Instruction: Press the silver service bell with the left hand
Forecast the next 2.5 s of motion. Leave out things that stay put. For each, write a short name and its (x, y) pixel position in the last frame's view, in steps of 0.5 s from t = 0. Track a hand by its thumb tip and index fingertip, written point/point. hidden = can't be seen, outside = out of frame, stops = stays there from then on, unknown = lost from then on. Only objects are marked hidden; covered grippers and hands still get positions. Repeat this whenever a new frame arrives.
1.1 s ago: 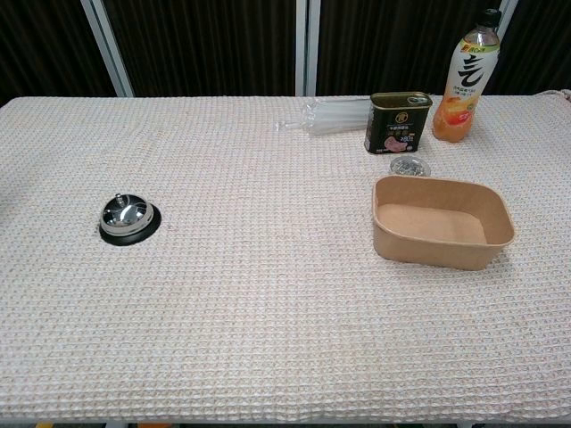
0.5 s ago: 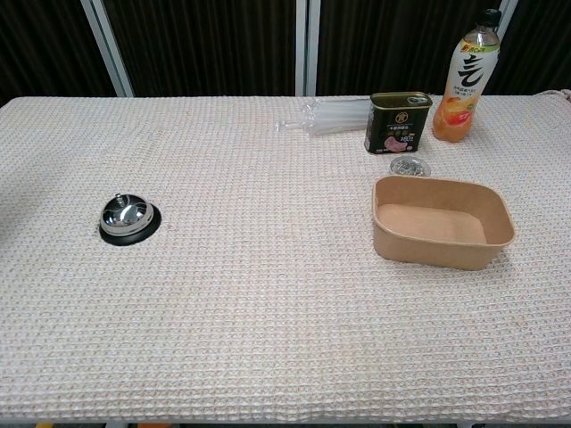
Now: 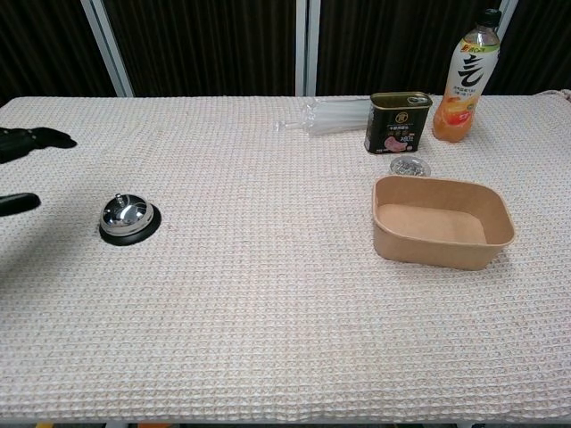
left hand: (37, 200)/(74, 144) (97, 229)/(126, 173) (125, 236)/(149, 181) (137, 238)/(159, 185) (136, 249)/(157, 195) (135, 257)/(155, 202)

